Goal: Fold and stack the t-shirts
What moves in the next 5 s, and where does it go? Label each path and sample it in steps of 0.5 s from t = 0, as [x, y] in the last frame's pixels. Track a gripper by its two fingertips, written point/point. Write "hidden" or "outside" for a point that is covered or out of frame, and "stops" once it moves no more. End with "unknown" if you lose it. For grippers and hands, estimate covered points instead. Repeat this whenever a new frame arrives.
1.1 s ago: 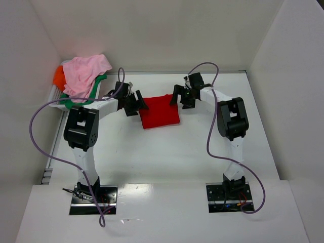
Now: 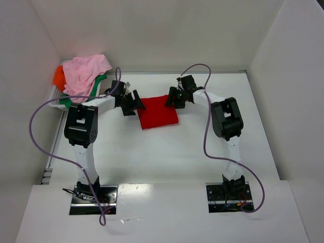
folded red t-shirt: [157, 112] [168, 105] [198, 96] [230, 93] [240, 94] [241, 95] [240, 97] [241, 99] stops
robot's left gripper: [136, 114]/[145, 109] [130, 113]/[139, 107] [126, 111]/[136, 107] [123, 107]/[132, 103] [124, 108]/[133, 103] [124, 107]/[133, 103] [123, 109]/[133, 104] [124, 108]/[133, 103] [124, 108]/[134, 103] [125, 107]/[134, 102] [125, 105]/[134, 100]
robot's right gripper: [165, 107]/[172, 108] [173, 107]/[173, 107] [213, 95]/[213, 95] [247, 91]/[248, 91] [246, 83]/[261, 85] [222, 77]/[235, 81] [220, 89]/[229, 92] [223, 98]/[230, 100] [222, 88]/[235, 93] [244, 100]/[244, 100] [242, 106]/[242, 106]

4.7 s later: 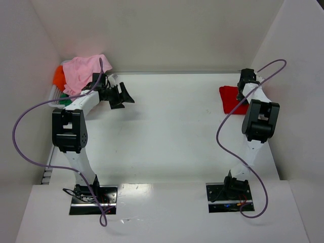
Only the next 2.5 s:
folded red t-shirt: [239, 100] [238, 99] [236, 90] [234, 85] stops
robot's left gripper: [125, 106]/[134, 102] [125, 103]/[134, 98] [125, 102]/[134, 96] [125, 102]/[134, 96] [125, 99]/[134, 94] [107, 77]/[120, 74]
robot's right gripper: [245, 104]/[245, 104] [241, 104]/[242, 104] [239, 94]/[240, 95] [236, 89]/[237, 90] [229, 79]/[242, 86] [226, 67]/[241, 75]

